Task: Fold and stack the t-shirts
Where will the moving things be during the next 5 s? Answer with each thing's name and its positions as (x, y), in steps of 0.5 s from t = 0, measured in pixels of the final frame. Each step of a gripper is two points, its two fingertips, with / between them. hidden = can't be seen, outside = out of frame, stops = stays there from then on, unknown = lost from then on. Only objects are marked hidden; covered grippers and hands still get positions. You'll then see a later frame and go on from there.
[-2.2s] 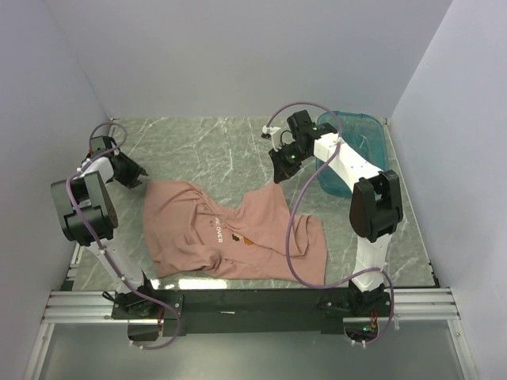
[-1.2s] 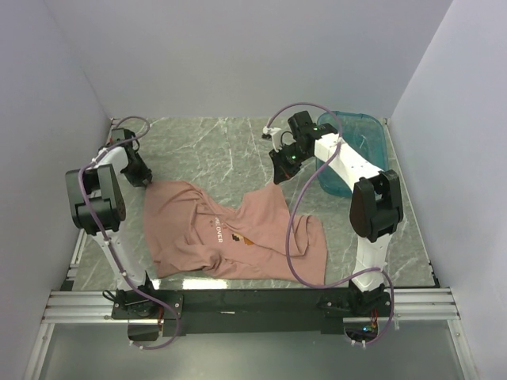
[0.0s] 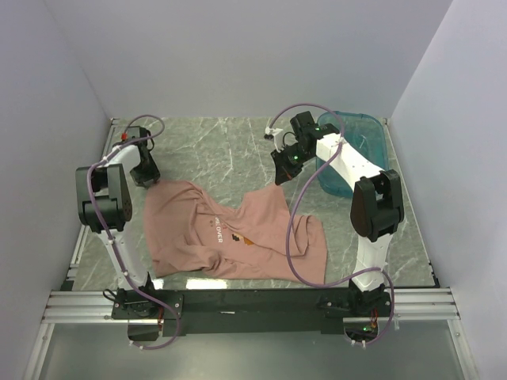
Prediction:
pink printed t-shirt: (232, 235) (232, 235) (232, 235) (232, 235) (232, 235) (232, 234) (233, 227) (240, 203) (247, 155) (246, 170) (235, 208)
robot's left gripper: (145, 186)/(155, 182) (139, 182)/(150, 177) (147, 188)/(154, 185) (146, 186)/(154, 183) (151, 184)/(153, 183) (152, 178)/(152, 178) (151, 162)/(151, 162) (143, 134)/(143, 134) (96, 90)/(96, 90) (29, 100)/(29, 100) (121, 134)/(121, 134)
robot's right gripper: (277, 183)/(277, 183) (276, 184)/(276, 184) (276, 184)/(276, 184) (276, 184)/(276, 184) (277, 184)/(277, 184) (282, 182)/(282, 182) (288, 160)/(288, 160) (296, 121)/(296, 121) (351, 81)/(351, 81) (442, 59)/(442, 59) (303, 69)/(303, 69)

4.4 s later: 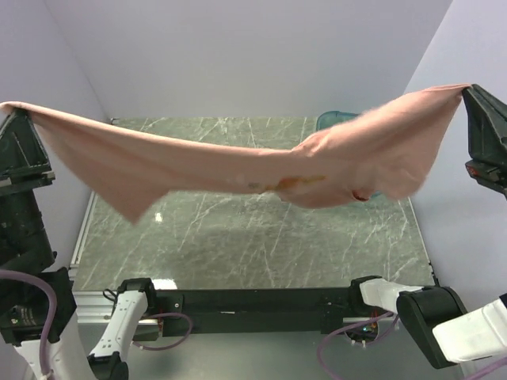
pink printed t-shirt: (250, 160) (238, 197) (230, 213) (228, 203) (228, 203) (227, 206) (227, 209) stops
robot's left gripper: (22, 101)/(22, 101) (104, 117)/(104, 117) (140, 149)/(140, 149) (138, 141)/(138, 141) (137, 147)/(137, 147) (137, 149)/(137, 149) (138, 151)/(138, 151) (138, 149)/(138, 149) (136, 144)/(136, 144) (138, 149)/(138, 149) (137, 156)/(137, 156)
robot's right gripper: (460, 73)/(460, 73) (329, 46)/(329, 46) (277, 113)/(277, 113) (279, 102)/(279, 102) (278, 113)/(278, 113) (274, 140)/(274, 140) (275, 140)/(275, 140) (275, 144)/(275, 144) (276, 149)/(276, 149) (277, 149)/(277, 149) (278, 154)/(278, 154)

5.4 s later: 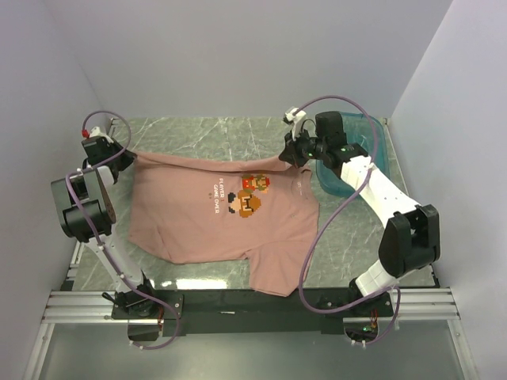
robot's left gripper: (135, 155)/(135, 155) (136, 159)/(136, 159) (135, 159)/(135, 159) (127, 168)/(136, 161) (109, 166)/(122, 155) (107, 163)/(119, 151) (117, 156)/(129, 145) (143, 169)/(162, 163) (134, 177)/(154, 169) stops
robot's right gripper: (280, 157)/(280, 157) (281, 160)/(281, 160) (284, 162)/(284, 162) (284, 163)/(284, 163) (285, 165)/(285, 165) (284, 172)/(284, 172) (286, 195)/(288, 189) (272, 182)/(277, 176) (265, 183)/(272, 179) (263, 187)/(269, 183) (266, 186)/(266, 186)

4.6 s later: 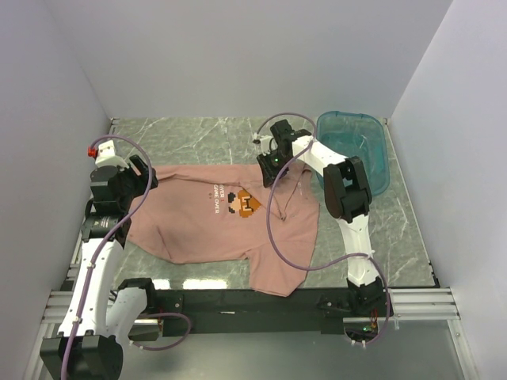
robot's left gripper: (133, 177)/(153, 169) (133, 177)/(153, 170) (134, 177)/(154, 170) (134, 178)/(154, 170) (136, 184)/(154, 172) (146, 200)/(155, 186) (125, 188)/(140, 173) (119, 194)/(135, 177) stops
robot's right gripper: (264, 186)/(268, 185) (266, 185)/(266, 185) (259, 193)/(259, 193) (257, 204)/(257, 204) (252, 208)/(253, 206) (262, 200)/(264, 196) (244, 206)/(247, 197) (246, 208)/(249, 199) (246, 211)/(249, 204) (247, 211)/(249, 206) (247, 211)/(247, 211)

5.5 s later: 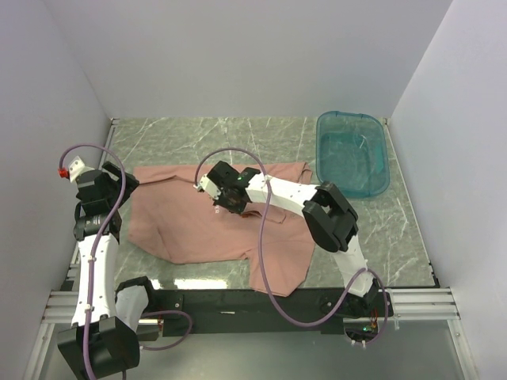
robot's left gripper: (115, 194)/(131, 176) (119, 193)/(135, 176) (135, 198)/(143, 184) (133, 189)/(139, 178) (134, 184)/(136, 179) (127, 180)/(128, 178) (123, 182)/(127, 175) (123, 179)/(128, 170) (135, 180)/(141, 172) stops
robot's right gripper: (237, 209)/(237, 209) (235, 214)/(236, 211) (251, 193)/(253, 187) (254, 194)/(256, 189) (256, 193)/(258, 188) (256, 193)/(259, 188) (270, 182)/(274, 177) (286, 183)/(291, 179) (290, 185)/(295, 182) (296, 185)/(296, 185) (299, 184)/(299, 184)

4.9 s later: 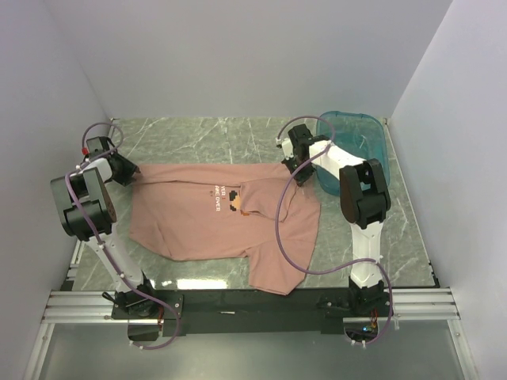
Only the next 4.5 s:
robot's left gripper: (134, 179)/(139, 172) (129, 172)/(138, 159) (127, 159)/(139, 147) (142, 167)/(144, 164) (149, 169)/(151, 167) (148, 158)/(150, 156) (142, 152)/(153, 140) (126, 191)/(136, 170) (144, 229)/(155, 215) (147, 223)/(157, 213)
robot's right gripper: (299, 184)/(299, 184) (291, 186)/(296, 183) (287, 172)/(290, 168) (288, 168)/(288, 168) (292, 171)/(292, 171) (292, 157)/(292, 157) (284, 149)/(286, 146) (253, 230)/(250, 213) (248, 221)/(248, 206) (250, 218)/(251, 204)

